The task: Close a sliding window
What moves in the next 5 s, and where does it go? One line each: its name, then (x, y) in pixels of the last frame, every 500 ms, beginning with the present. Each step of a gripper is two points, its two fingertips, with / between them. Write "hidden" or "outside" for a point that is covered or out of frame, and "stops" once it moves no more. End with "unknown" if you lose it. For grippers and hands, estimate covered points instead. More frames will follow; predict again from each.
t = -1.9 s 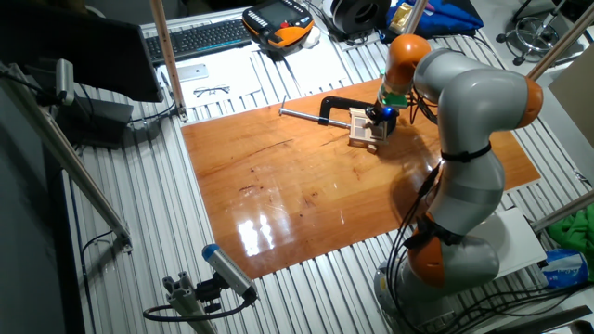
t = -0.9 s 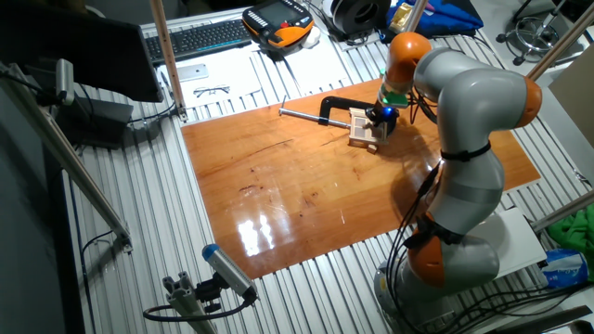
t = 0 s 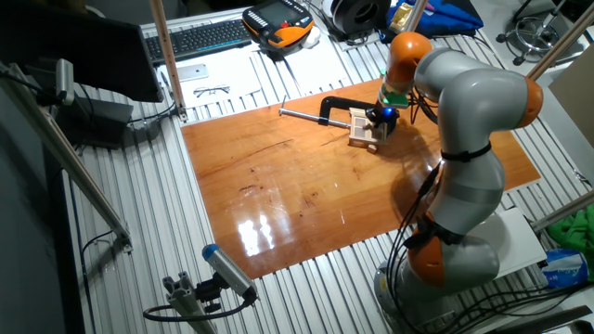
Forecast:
gripper: (374, 126)/(374, 126) (374, 127)/(374, 127) (374, 127)/(374, 127) (374, 127)/(374, 127) (374, 127)/(374, 127) (374, 128)/(374, 128) (374, 128)/(374, 128) (374, 127)/(374, 127) (374, 123)/(374, 123) (369, 118)/(369, 118) (361, 114)/(361, 114)

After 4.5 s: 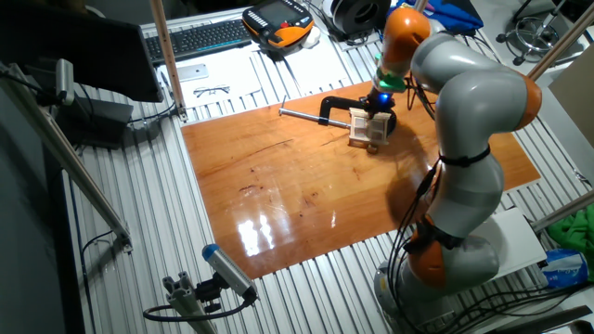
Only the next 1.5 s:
gripper: (369, 118)/(369, 118) (361, 114)/(361, 114) (351, 118)/(351, 118) (354, 117)/(354, 117)

